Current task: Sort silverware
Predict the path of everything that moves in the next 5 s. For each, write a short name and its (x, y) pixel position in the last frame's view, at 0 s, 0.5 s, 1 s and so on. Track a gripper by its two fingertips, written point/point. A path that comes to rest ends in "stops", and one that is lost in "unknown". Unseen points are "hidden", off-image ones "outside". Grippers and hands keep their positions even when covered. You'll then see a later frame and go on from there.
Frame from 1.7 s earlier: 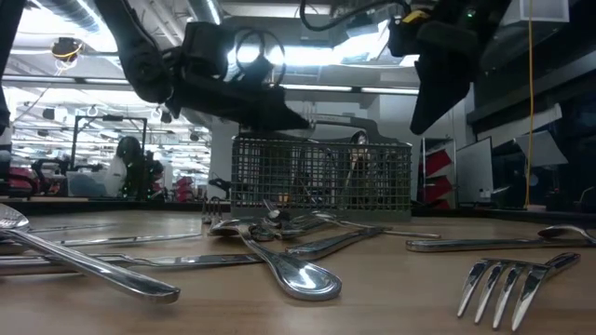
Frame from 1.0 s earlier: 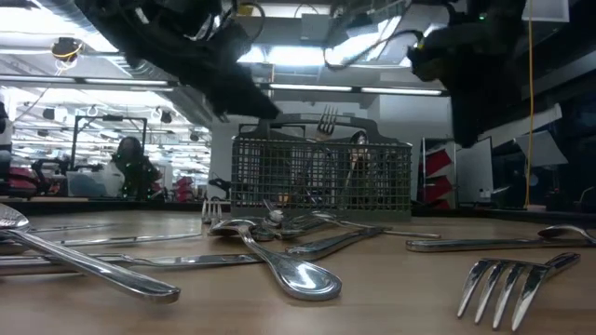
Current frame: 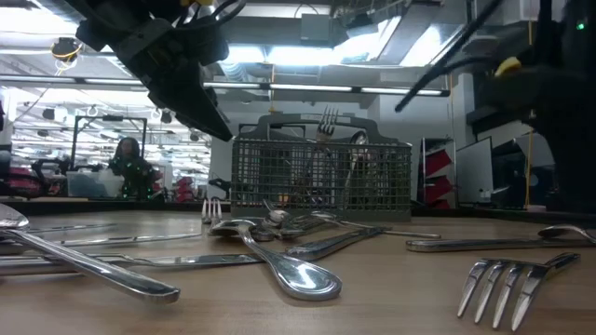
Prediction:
small silver spoon: (581, 236) (581, 236) (581, 236) (579, 236) (570, 233) (558, 204) (497, 123) (422, 66) (408, 73) (398, 90) (378, 95)
silver table knife: (503, 244) (503, 244) (503, 244) (505, 244) (521, 242) (519, 242) stops
robot's left gripper: (228, 140)/(224, 135) (224, 137)/(218, 132) (218, 135)/(211, 129) (218, 135)/(211, 129) (218, 135)/(211, 129) (219, 135)/(212, 129) (220, 117)/(214, 109) stops
robot's right gripper: (589, 212)/outside (575, 222)/outside (574, 224)/outside (582, 245)/outside (580, 254)/(584, 254) (557, 213)/(559, 213) (469, 92)/(470, 92) (412, 34)/(412, 34) (409, 59)/(410, 59) (402, 72)/(402, 71) (331, 77)/(331, 77)

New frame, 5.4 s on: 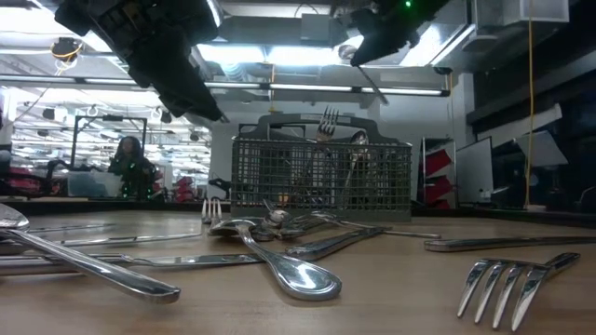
small silver spoon: (363, 73) (372, 98) (358, 117) (358, 148) (359, 174) stops
small silver fork: (212, 217) (212, 217) (212, 217) (212, 217) (212, 217) (212, 217) (212, 217) (212, 217) (215, 217) (227, 189) (238, 160)
robot's left gripper: (218, 119)/(213, 110) (219, 118)/(214, 109) (219, 117)/(214, 108) (218, 118)/(213, 110) (217, 119)/(213, 110) (181, 126)/(185, 113) (188, 170)/(201, 160) (209, 204)/(224, 196) (213, 228)/(229, 220) (204, 242)/(212, 239) (216, 214)/(216, 213)
robot's right gripper: (358, 60)/(358, 60) (372, 79)/(373, 80) (356, 101)/(357, 101) (354, 131)/(355, 130) (353, 136)/(357, 135) (357, 113)/(361, 113) (357, 60)/(359, 63) (370, 40)/(367, 44) (379, 41)/(375, 45) (382, 58)/(377, 62) (382, 58)/(377, 62)

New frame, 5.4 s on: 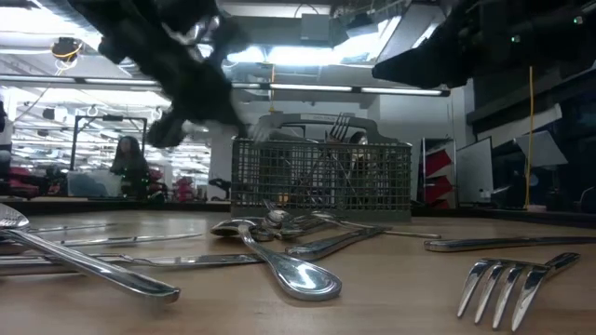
small silver fork: (248, 138) (270, 104) (286, 97) (292, 131) (302, 149) (309, 166) stops
robot's left gripper: (248, 129)/(248, 129) (288, 38)/(288, 38) (294, 94)/(294, 94) (301, 139)/(301, 138) (301, 138)/(305, 136) (300, 110)/(306, 104) (273, 75)/(277, 63) (225, 62)/(223, 45) (202, 49)/(198, 31) (194, 69)/(191, 52) (195, 96)/(192, 82)
robot's right gripper: (377, 66)/(374, 69) (376, 76)/(376, 80) (377, 78)/(376, 83) (377, 79)/(376, 83) (377, 80)/(376, 84) (379, 90)/(378, 93) (381, 94)/(380, 97) (377, 77)/(376, 84) (350, 52)/(347, 65) (473, 128)/(460, 133) (575, 101)/(538, 114)

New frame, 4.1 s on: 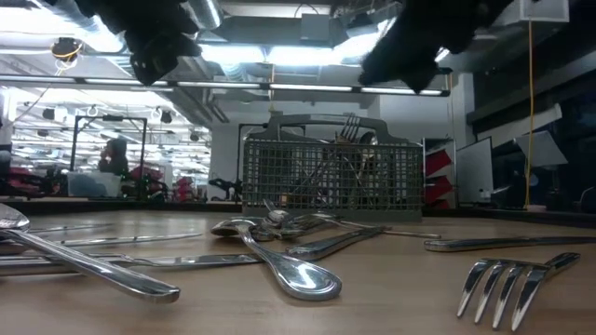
silver fork: (529, 276) (529, 276) (529, 276) (529, 276) (527, 278) (497, 250) (428, 172) (358, 95) (320, 85) (290, 93) (282, 130)
robot's left gripper: (199, 55)/(195, 37) (194, 73)/(191, 57) (195, 101)/(193, 87) (198, 104)/(196, 90) (198, 104)/(196, 90) (198, 104)/(195, 91) (199, 104)/(196, 90) (200, 103)/(197, 89) stops
robot's right gripper: (366, 66)/(363, 79) (482, 131)/(468, 136) (569, 90)/(527, 105) (560, 232)/(508, 227) (574, 308)/(513, 291) (487, 309)/(475, 303) (455, 236)/(452, 236) (339, 77)/(339, 78) (286, 50)/(286, 50) (278, 73)/(278, 73) (273, 110)/(273, 110)

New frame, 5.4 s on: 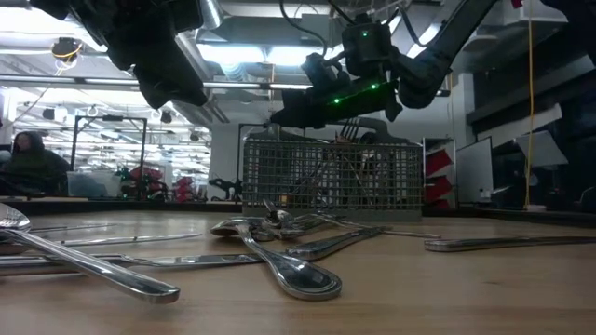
silver fork: (287, 147) (292, 171) stops
large silver spoon: (67, 255) (67, 255) (67, 255) (67, 255) (67, 255) (67, 255) (67, 255) (67, 255) (113, 248) (129, 247) (129, 247)
robot's left gripper: (203, 104)/(199, 92) (203, 104)/(199, 92) (146, 131)/(145, 116) (90, 32)/outside outside outside/(36, 191) outside/(45, 208) outside/(11, 176) outside/(48, 250) (32, 246)/(90, 227) (110, 235)/(151, 218)
robot's right gripper: (274, 113)/(276, 113) (275, 104)/(277, 104) (274, 45)/(276, 46) (282, 35)/(282, 38) (310, 6)/(308, 13) (311, 5)/(309, 12) (312, 7)/(310, 14) (312, 7)/(310, 14) (312, 8)/(310, 15) stops

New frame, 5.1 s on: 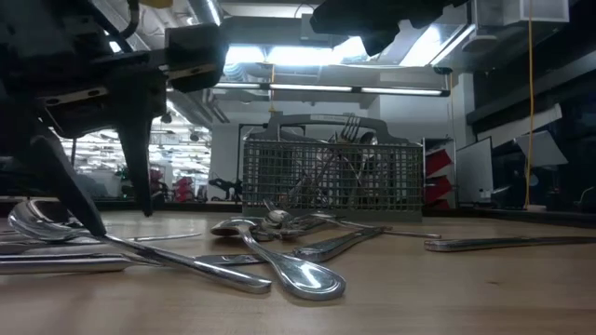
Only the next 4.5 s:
large silver spoon: (128, 247) (126, 247) (123, 245) (118, 243) (112, 241) (106, 239) (105, 239) (104, 238) (102, 238) (99, 238)
silver table knife: (142, 262) (142, 262) (142, 262) (142, 262) (142, 262) (142, 262) (142, 262) (142, 262) (119, 262) (91, 262)
robot's left gripper: (107, 236)/(147, 220) (97, 239)/(139, 223) (94, 238)/(137, 222) (84, 244)/(124, 230) (76, 249)/(115, 237) (77, 252)/(114, 240) (78, 252)/(114, 241) (86, 254)/(122, 244) (82, 256)/(88, 255) (116, 248)/(118, 247)

